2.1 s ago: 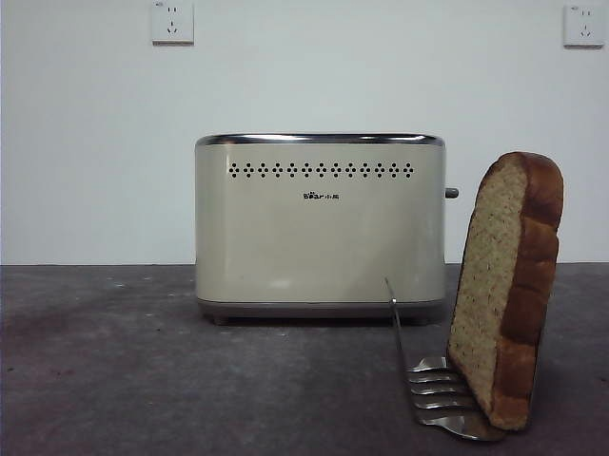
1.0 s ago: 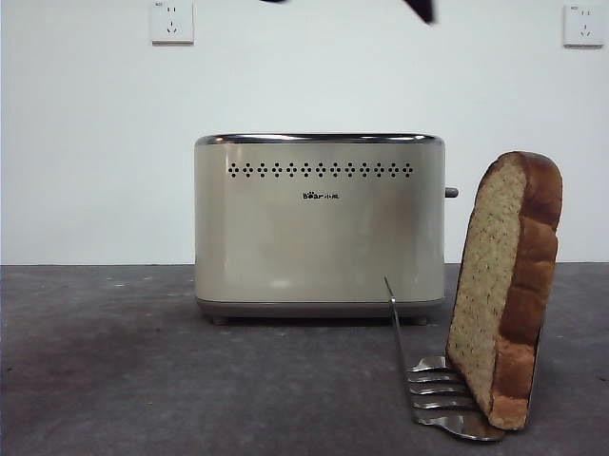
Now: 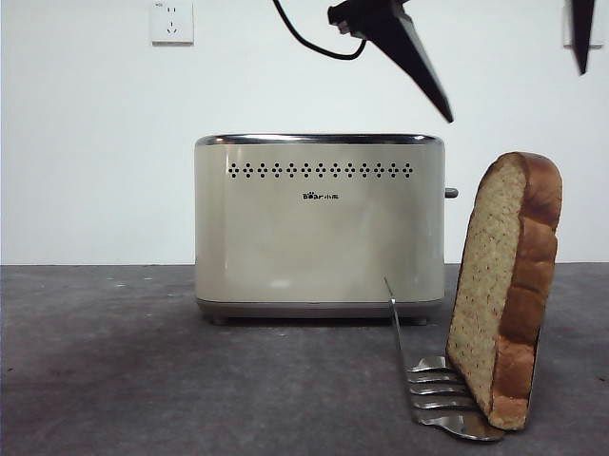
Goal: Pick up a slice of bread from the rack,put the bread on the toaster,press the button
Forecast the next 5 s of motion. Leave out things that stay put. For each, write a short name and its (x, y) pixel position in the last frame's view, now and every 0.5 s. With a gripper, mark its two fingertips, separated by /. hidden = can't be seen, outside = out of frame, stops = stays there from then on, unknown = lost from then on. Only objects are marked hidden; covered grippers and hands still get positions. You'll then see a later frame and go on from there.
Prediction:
slice of bread: (504, 290) (504, 290) (478, 287) (469, 247) (424, 103) (349, 8) (317, 0) (314, 0) (315, 52) (315, 69) (304, 94)
black gripper: (451, 122)/(582, 74) (434, 202)/(564, 179) (437, 206)/(491, 185) (440, 160)/(463, 151) (424, 100)/(451, 94) outside outside outside (301, 5)/(304, 2) (304, 25)/(307, 21) (296, 59)/(299, 55)

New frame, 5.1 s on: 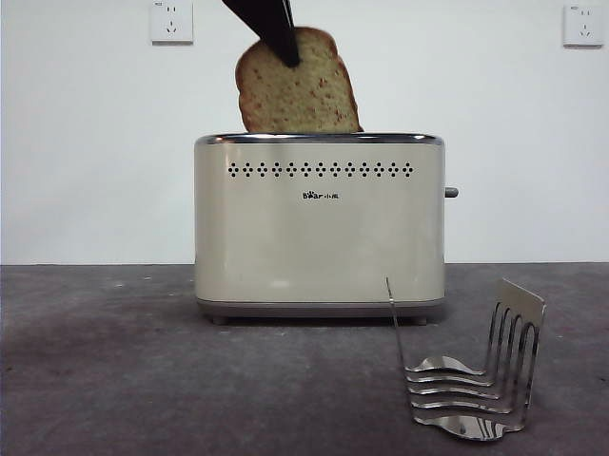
slice of bread: (302, 99) (311, 140) (317, 150) (323, 152) (323, 152) (323, 152) (323, 152) (324, 156) (324, 170) (324, 190) (324, 197)
grey toaster lever: (451, 193) (451, 193) (451, 193) (451, 193) (451, 193) (451, 193) (451, 193) (452, 197) (452, 210) (452, 232) (452, 241)
black gripper: (294, 66)/(297, 62) (309, 106)/(312, 101) (311, 73)/(314, 68) (308, 3)/(310, 0) outside (475, 59)/(477, 64) (457, 124)/(459, 129) (446, 168)/(448, 174) (442, 196)/(445, 203) (442, 219)/(445, 225) (443, 229)/(446, 235)

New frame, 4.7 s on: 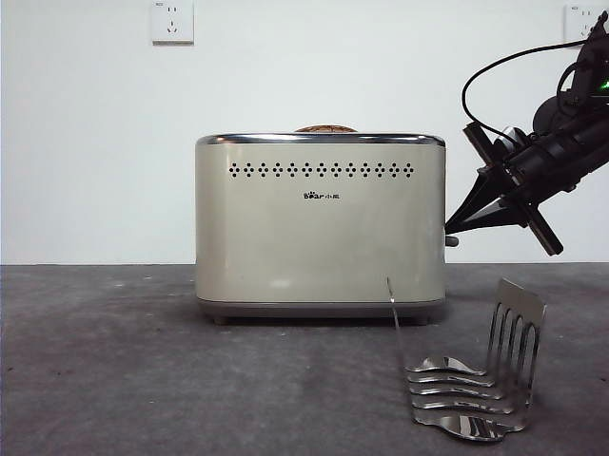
slice of bread: (324, 197) (324, 197) (323, 194) (322, 161) stops
grey toaster lever: (452, 241) (452, 241) (451, 235) (452, 199) stops
black gripper: (442, 228)/(445, 235) (443, 230)/(446, 236) (446, 223)/(448, 228) (450, 179)/(453, 183) outside outside outside outside outside outside outside

